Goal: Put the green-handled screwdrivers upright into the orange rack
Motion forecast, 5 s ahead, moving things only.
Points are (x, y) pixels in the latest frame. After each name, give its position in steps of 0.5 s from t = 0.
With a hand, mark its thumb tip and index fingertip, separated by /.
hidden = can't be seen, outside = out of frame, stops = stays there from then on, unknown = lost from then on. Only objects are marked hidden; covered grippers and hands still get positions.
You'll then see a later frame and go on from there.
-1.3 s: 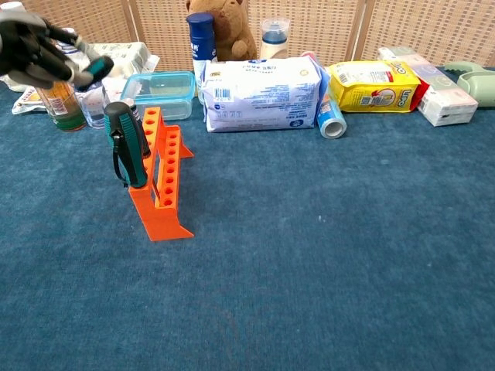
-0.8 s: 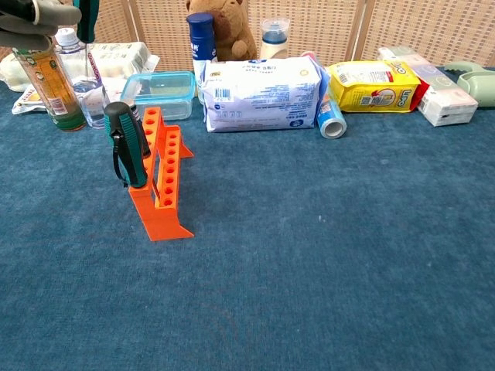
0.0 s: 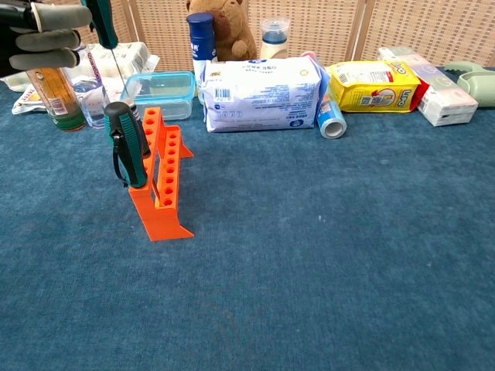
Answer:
green-handled screwdriver: (108, 31) (128, 44) (124, 49) (121, 54) (125, 63) (129, 72) (132, 81) (139, 93) (142, 105) (143, 109) (144, 111)
five-fingered robot hand: (90, 15)/(91, 2) (110, 29)/(108, 8) (107, 36)/(104, 15) (105, 44)/(103, 24) (110, 54)/(109, 34) (115, 63)/(113, 43) (119, 73)/(118, 52) (128, 85)/(130, 64) (131, 99)/(134, 75) (132, 102)/(136, 78) (132, 104)/(138, 79)

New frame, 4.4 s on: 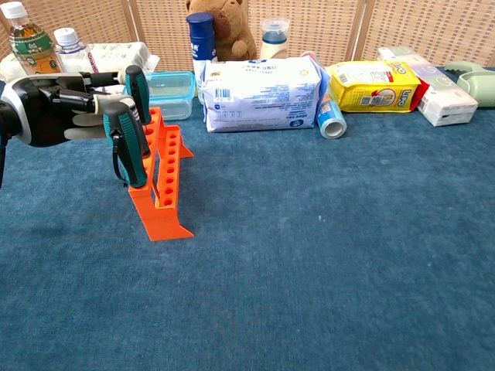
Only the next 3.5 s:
green-handled screwdriver: (142, 108) (144, 110) (149, 118) stops
five-fingered robot hand: (131, 102)/(135, 77) (132, 103)/(137, 79) (125, 104)/(144, 79) (121, 88)/(134, 57) (81, 48)/(94, 13) (32, 59)/(36, 13) outside outside

